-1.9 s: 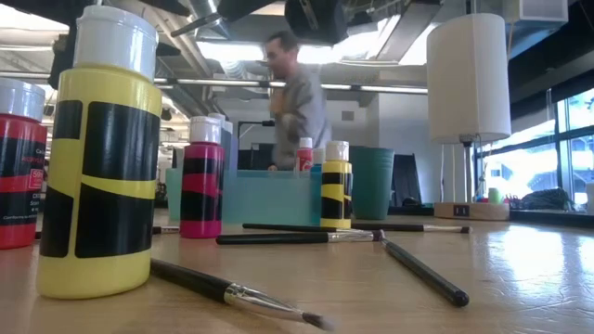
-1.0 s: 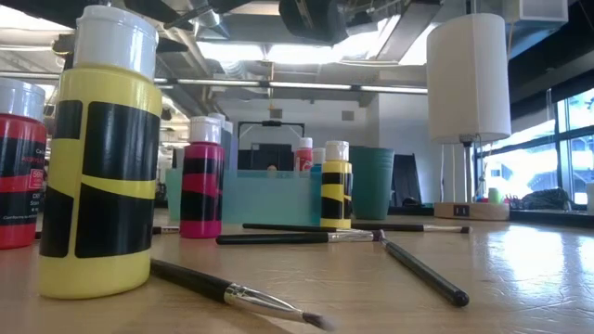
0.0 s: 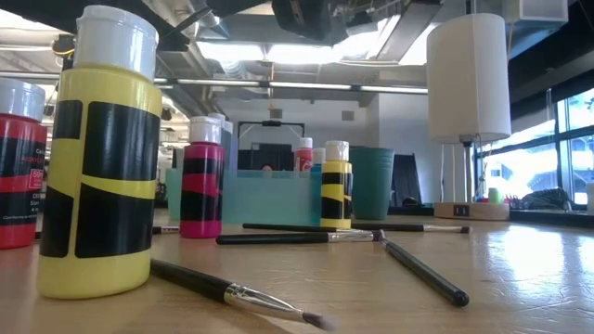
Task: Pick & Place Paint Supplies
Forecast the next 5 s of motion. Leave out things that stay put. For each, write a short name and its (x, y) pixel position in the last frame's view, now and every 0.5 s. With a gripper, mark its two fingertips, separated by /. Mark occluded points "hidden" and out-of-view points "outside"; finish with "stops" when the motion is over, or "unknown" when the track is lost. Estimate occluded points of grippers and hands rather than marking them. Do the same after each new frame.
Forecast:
robot's left gripper: (189, 46)/(189, 47) (189, 47)/(188, 48) outside outside outside outside outside outside outside outside outside
robot's right gripper: (215, 6)/(219, 13) outside/(265, 31) outside outside outside outside outside outside outside outside outside

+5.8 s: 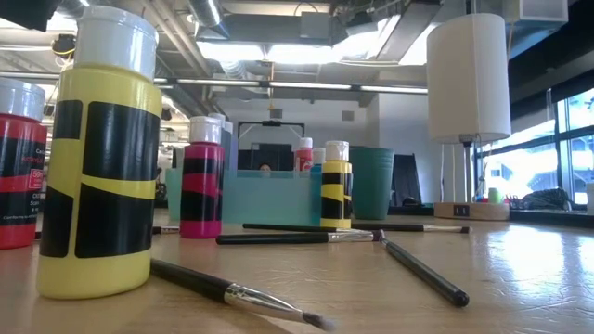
thin black paintbrush: hidden hidden hidden hidden hidden hidden hidden hidden hidden (385, 49) (409, 74)
robot's right gripper: outside outside outside outside outside outside outside outside outside outside (418, 38)/(418, 38)

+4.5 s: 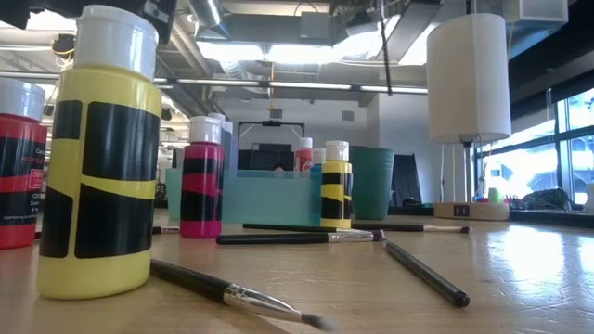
thin black paintbrush: (385, 49) (409, 74) (391, 94) (390, 88) (411, 67) (399, 84) (373, 93) (371, 120) (373, 152) (371, 158) (372, 168)
robot's left gripper: outside outside outside outside (142, 0)/outside (153, 5)/outside (159, 9)/outside (164, 12)/outside (167, 15)/outside stops
robot's right gripper: outside (418, 38)/(418, 38) (391, 60)/(391, 60) (333, 50)/(333, 50) (409, 32)/(409, 32) (410, 57)/(410, 57) (379, 59)/(379, 59) (370, 86)/(370, 86) (370, 117)/(370, 117) (367, 122)/(367, 122) (367, 129)/(368, 129)

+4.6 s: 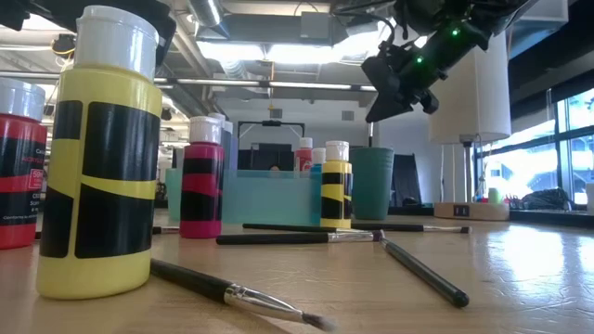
thin black paintbrush: (370, 159) (372, 171) (374, 180) stops
robot's left gripper: (167, 15)/outside (166, 16)/(147, 0) (165, 16)/outside (163, 23)/(142, 7) (162, 24)/(142, 10) (162, 24)/(142, 11) (163, 24)/(144, 11) (163, 24)/(144, 12) (163, 25)/(144, 12) (161, 29)/(142, 17) (161, 29)/(142, 17)
robot's right gripper: (367, 122)/(367, 122) (366, 131)/(368, 132) (351, 118)/(363, 124) (329, 16)/(325, 44) (402, 55)/(389, 83) (439, 100)/(422, 115) (475, 186)/(455, 185) (477, 220)/(458, 213) (469, 219)/(451, 214) (474, 232)/(455, 224) (470, 237)/(453, 230)

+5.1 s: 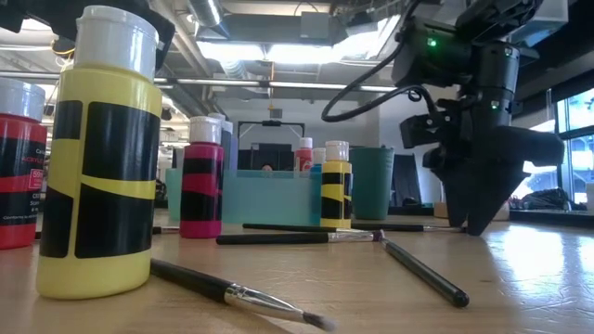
black paintbrush with silver ferrule: (406, 227) (406, 227) (406, 227) (406, 227) (406, 226) (406, 225) (414, 220) (416, 182) (370, 105) (313, 55) (269, 21)
robot's left gripper: (161, 29)/(142, 17) (161, 29)/(142, 17) (161, 29)/(142, 17) (161, 29)/(142, 17) (158, 36)/(140, 24) (158, 36)/(140, 24) (156, 35)/(138, 24) (155, 36)/(137, 25) (160, 4)/(140, 3) outside (209, 11)/(207, 26)
robot's right gripper: (467, 236)/(450, 230) (460, 235)/(445, 231) (463, 235)/(450, 233) (466, 244)/(455, 240) (467, 243)/(462, 242) (468, 243)/(468, 243) (475, 230)/(475, 230) (480, 188)/(480, 188) (418, 97)/(418, 97) (341, 64)/(341, 64) (299, 42)/(299, 42)

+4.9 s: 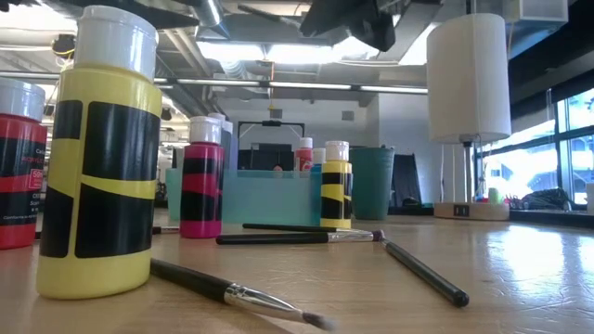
black paintbrush with silver ferrule: (273, 17) (252, 36) (253, 36) (254, 36) (254, 36) (253, 37) (208, 11) hidden hidden hidden hidden
robot's left gripper: (203, 8)/(201, 23) (226, 6)/(224, 21) (248, 28)/(244, 43) (249, 32)/(245, 47) (248, 37)/(246, 44) (246, 40)/(245, 44) (233, 13)/(233, 17) outside outside outside outside
robot's right gripper: (305, 35)/(305, 35) (287, 54)/(287, 54) (286, 52)/(286, 52) (287, 50)/(287, 50) (288, 49)/(288, 49) (287, 45)/(288, 49) (317, 28)/(318, 53) outside outside outside outside

